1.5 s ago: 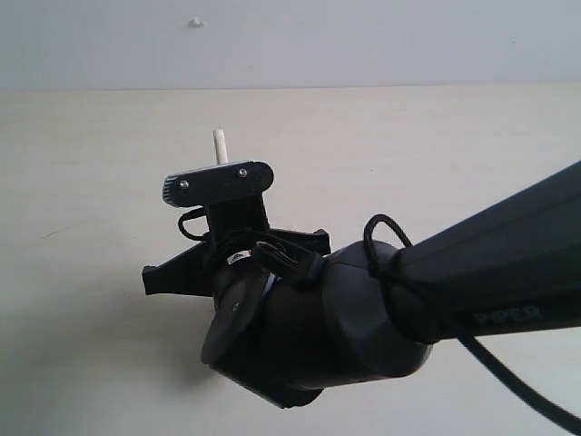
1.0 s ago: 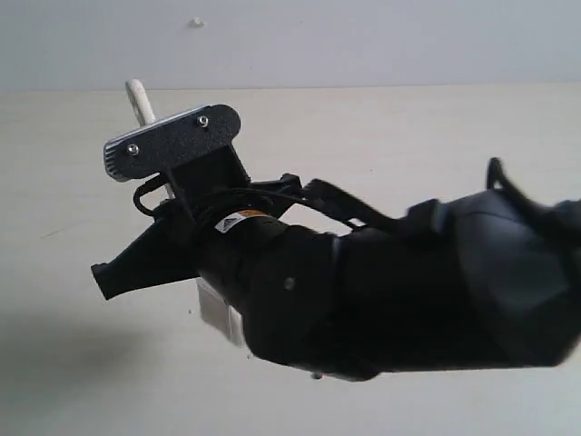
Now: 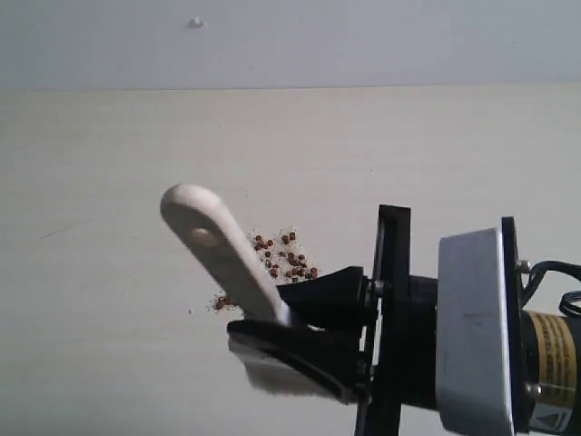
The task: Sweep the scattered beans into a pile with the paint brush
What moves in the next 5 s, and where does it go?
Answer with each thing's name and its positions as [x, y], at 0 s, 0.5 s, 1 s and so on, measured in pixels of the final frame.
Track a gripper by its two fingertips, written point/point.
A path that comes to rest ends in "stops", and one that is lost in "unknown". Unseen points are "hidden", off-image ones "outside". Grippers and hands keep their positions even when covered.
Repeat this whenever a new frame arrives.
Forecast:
white paint brush: [254, 300] [262, 283] [271, 267] [266, 270] [258, 278] [250, 286] [254, 298] [256, 283] [253, 289] [252, 285] [241, 277]
robot's right gripper: [228, 332]/[235, 305] [318, 216]/[328, 205] [253, 252]/[260, 241] [254, 242]/[260, 238] [224, 280]/[231, 276] [216, 257]/[222, 254] [218, 268]/[225, 267] [222, 256]/[229, 254] [217, 259]/[224, 258] [220, 261]/[228, 259] [204, 249]/[211, 245]

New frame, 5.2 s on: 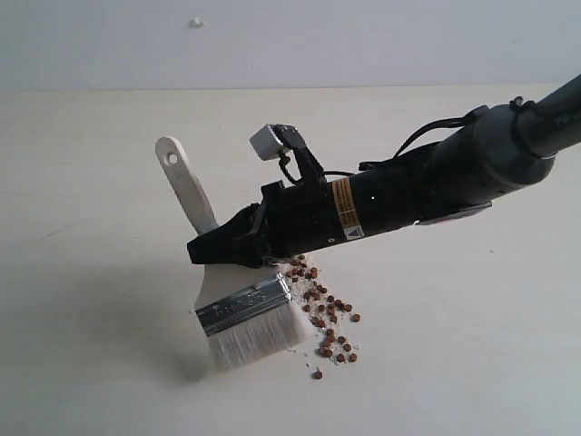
white paint brush: [234, 274] [197, 241] [207, 232] [237, 233] [253, 242] [269, 251] [241, 297] [195, 327] [172, 309] [182, 282] [263, 302]
robot's left gripper: outside outside outside outside outside outside outside outside outside outside/[25, 257] outside
robot's right gripper: [190, 251]/[196, 248] [165, 209]/[175, 206] [197, 212]/[210, 211] [231, 206]/[244, 204] [178, 201]/[192, 196] [219, 245]/[231, 233] [220, 282]/[228, 266] [135, 352]/[141, 328] [116, 338]/[122, 313] [135, 299]/[141, 276] [217, 308]/[223, 290]

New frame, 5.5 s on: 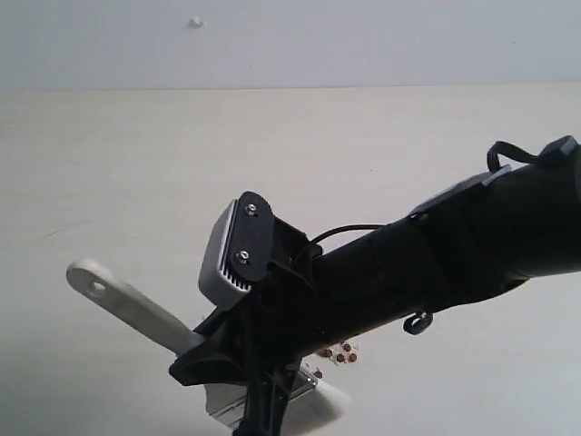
white paint brush: [225, 368] [283, 340] [296, 306] [283, 270] [309, 312] [322, 333] [306, 282] [320, 238] [352, 234] [390, 252] [354, 250]
brown beans with white grains: [298, 303] [298, 303] [298, 302] [297, 299] [296, 298] [295, 296] [291, 292] [290, 291] [290, 291] [290, 291] [284, 290]
robot's right gripper: [178, 378]/[183, 361] [259, 284]/[262, 276] [256, 299]/[257, 291] [243, 261]/[244, 253] [266, 286]/[266, 276] [295, 358]/[292, 346] [272, 280]/[271, 269] [270, 260]/[269, 251] [355, 152]/[367, 145] [396, 205]/[412, 203] [344, 222]/[358, 221]

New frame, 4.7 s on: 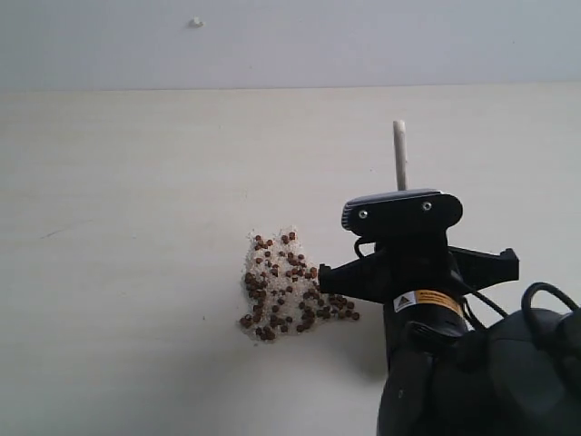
white paint brush: [406, 259] [342, 236] [312, 200] [284, 250] [255, 300] [257, 305] [261, 273] [244, 254] [227, 249] [204, 233] [217, 245]
brown beans with white grains: [290, 291] [283, 290] [281, 289] stops
robot's right gripper: [397, 228]/[412, 227] [314, 216]/[328, 215] [303, 176]/[318, 173] [161, 267]/[173, 254] [179, 290]/[187, 278] [223, 295]/[229, 286] [220, 252]/[226, 244] [210, 222]/[217, 215] [198, 234]/[204, 228] [176, 215]/[189, 212] [194, 227]/[208, 223]

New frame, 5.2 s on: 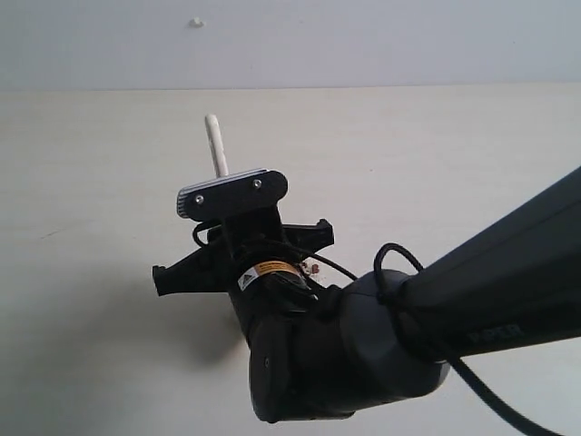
white paint brush: [236, 241] [195, 118] [268, 86] [263, 123] [258, 159] [255, 181] [256, 192] [257, 184] [271, 150] [303, 130] [309, 174]
robot's right gripper: [223, 221]/[236, 217] [158, 105]/[173, 96] [239, 97]/[243, 86] [239, 153]/[240, 142] [231, 167]/[233, 157] [232, 203]/[232, 193] [232, 206]/[232, 198] [229, 173]/[230, 164] [241, 164]/[244, 156] [267, 150]/[275, 146] [314, 182]/[323, 180]

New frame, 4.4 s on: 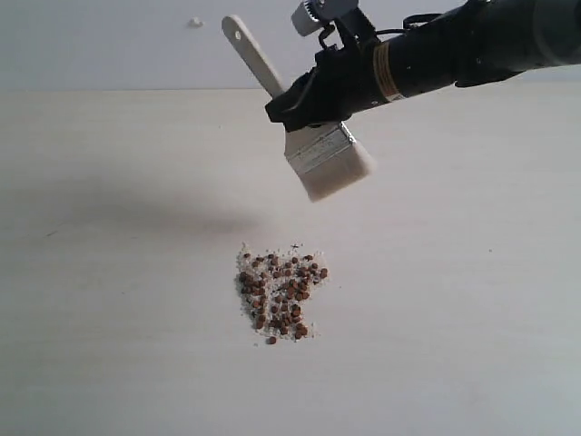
white paint brush: [301, 122] [308, 165] [314, 209] [320, 183] [319, 158] [314, 135] [344, 147] [399, 182] [454, 218] [448, 247] [436, 263]
robot's right gripper: [267, 115]/[274, 111] [315, 180]/[325, 178] [282, 192]/[292, 189] [277, 152]/[288, 149] [290, 188]/[300, 185] [278, 159]/[289, 155] [328, 114]/[341, 110] [444, 146]/[458, 144] [437, 198]/[450, 199] [413, 219]/[424, 222] [397, 204]/[457, 212]

